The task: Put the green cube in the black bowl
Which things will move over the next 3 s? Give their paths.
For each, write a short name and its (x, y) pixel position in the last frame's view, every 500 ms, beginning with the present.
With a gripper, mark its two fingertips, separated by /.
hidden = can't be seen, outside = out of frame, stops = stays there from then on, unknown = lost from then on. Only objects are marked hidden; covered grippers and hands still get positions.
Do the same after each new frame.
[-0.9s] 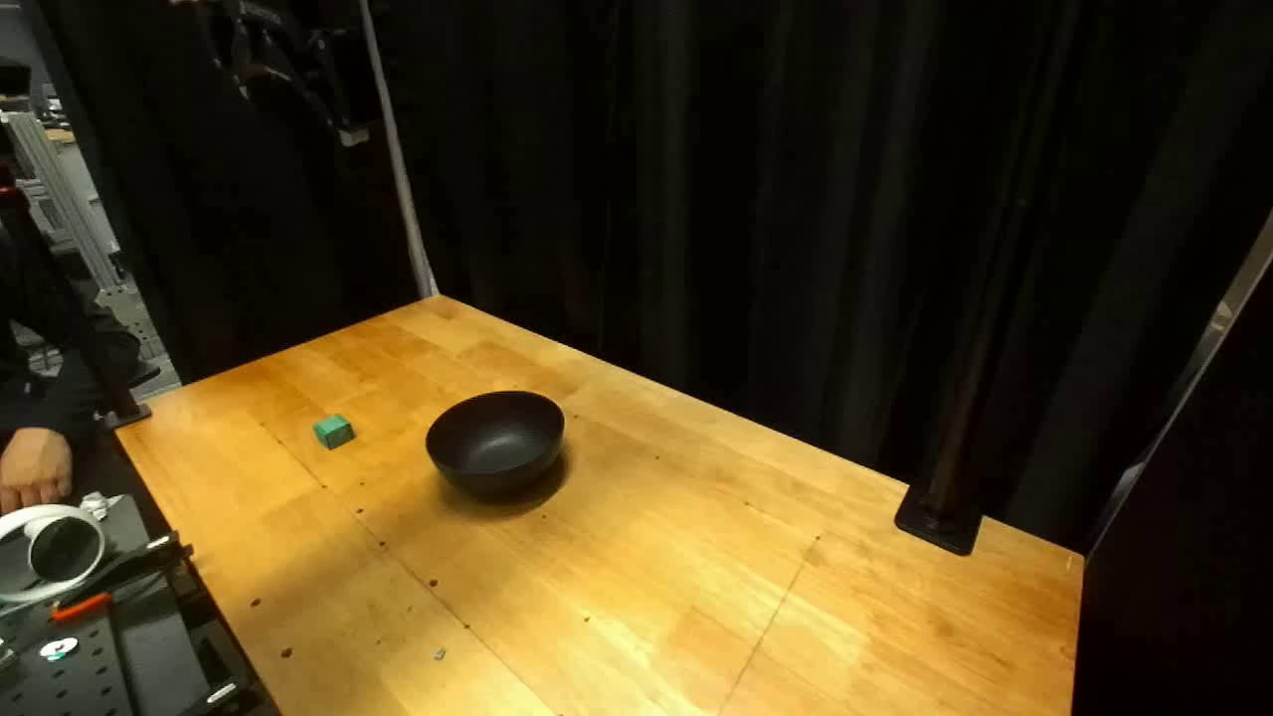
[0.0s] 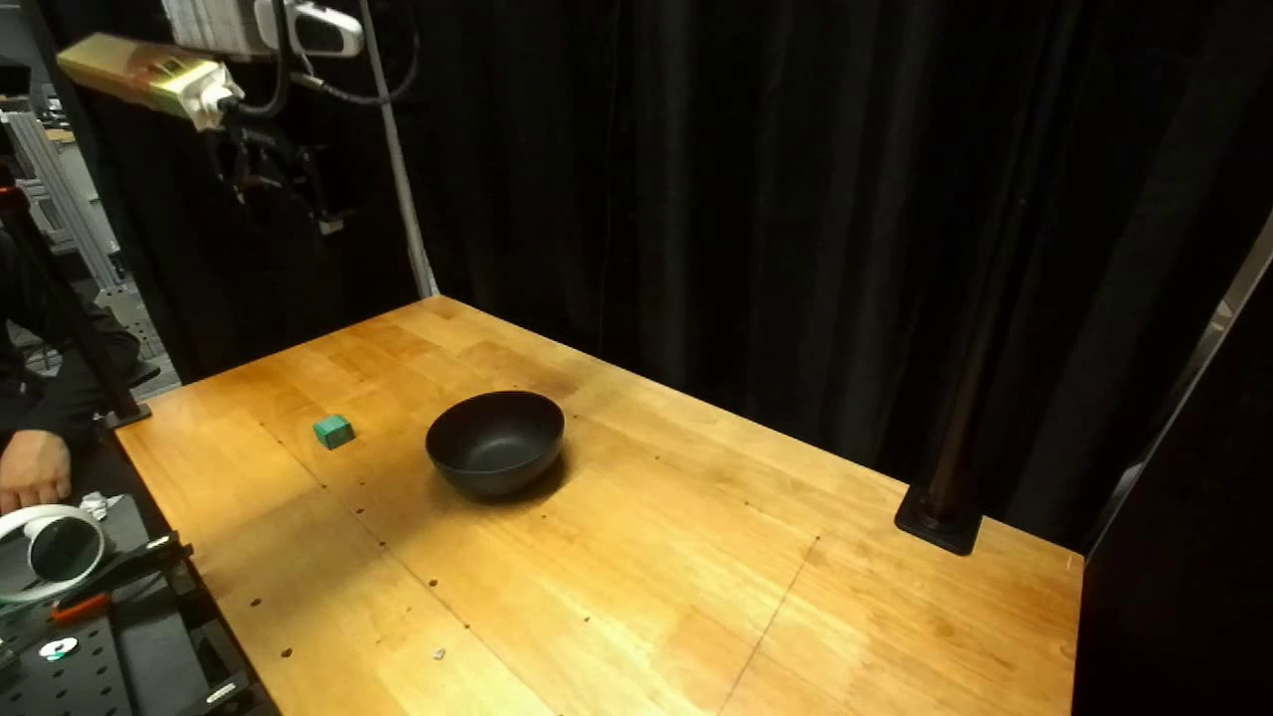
green cube: (334, 430) (334, 430) (334, 430) (334, 430) (355, 418) (380, 404) (396, 396)
robot gripper: (262, 221)/(332, 229) (268, 328)/(331, 344) (286, 388)/(344, 410) (290, 413)/(346, 431) (321, 409)/(367, 424) (359, 398)/(394, 410) (382, 392)/(410, 402)

